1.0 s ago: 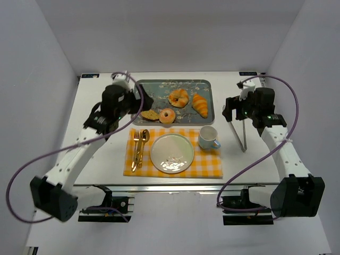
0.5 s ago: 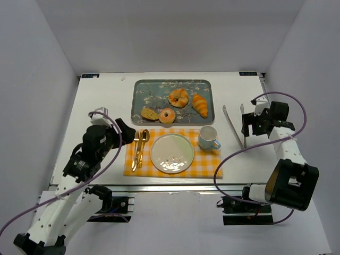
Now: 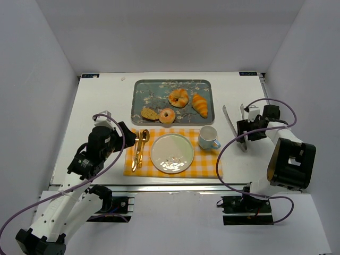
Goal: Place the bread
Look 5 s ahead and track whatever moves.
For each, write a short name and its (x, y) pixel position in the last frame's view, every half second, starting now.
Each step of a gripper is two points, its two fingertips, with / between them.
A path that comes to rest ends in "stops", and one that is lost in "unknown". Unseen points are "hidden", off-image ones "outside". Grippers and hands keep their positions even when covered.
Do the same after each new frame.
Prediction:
metal tongs: (237, 127) (236, 126) (228, 115) (183, 93) (166, 106) (161, 116) (165, 117) (168, 119) (179, 133) (187, 146) (186, 132)
bread slice: (150, 114) (150, 114) (150, 114) (150, 114) (150, 114) (150, 114) (149, 113) (149, 114) (155, 129) (166, 149) (168, 150)
robot's left gripper: (119, 139)/(135, 134) (120, 139)/(135, 135) (120, 139)/(135, 135) (116, 138)/(132, 133) (110, 144)/(126, 138) (110, 144)/(126, 138) (109, 145)/(125, 138) (109, 145)/(125, 138) (109, 144)/(125, 138) (112, 142)/(127, 136) (111, 142)/(127, 135)
robot's right gripper: (237, 140)/(251, 137) (234, 132)/(243, 130) (234, 118)/(235, 117) (185, 102)/(187, 99) (168, 112)/(170, 107) (163, 120)/(166, 114) (165, 122)/(168, 116) (167, 120)/(168, 118) (186, 140)/(186, 138) (193, 154)/(194, 143) (190, 134)/(192, 126)

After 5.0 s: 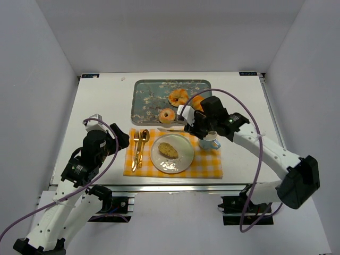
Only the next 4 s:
metal tongs: (186, 131) (185, 119) (184, 118) (184, 118) (188, 120) (195, 137) (197, 145) (195, 140) (230, 121)
small round bagel: (167, 116) (167, 116) (167, 116) (167, 116) (169, 117) (172, 132) (175, 143) (176, 146) (176, 146)
robot's right gripper: (190, 133)/(192, 125) (189, 124)/(191, 117) (189, 123)/(190, 116) (189, 122)/(190, 118) (190, 119)/(191, 116) (202, 143)/(202, 139) (202, 151)/(203, 144) (200, 145)/(201, 138) (249, 109)/(251, 109)

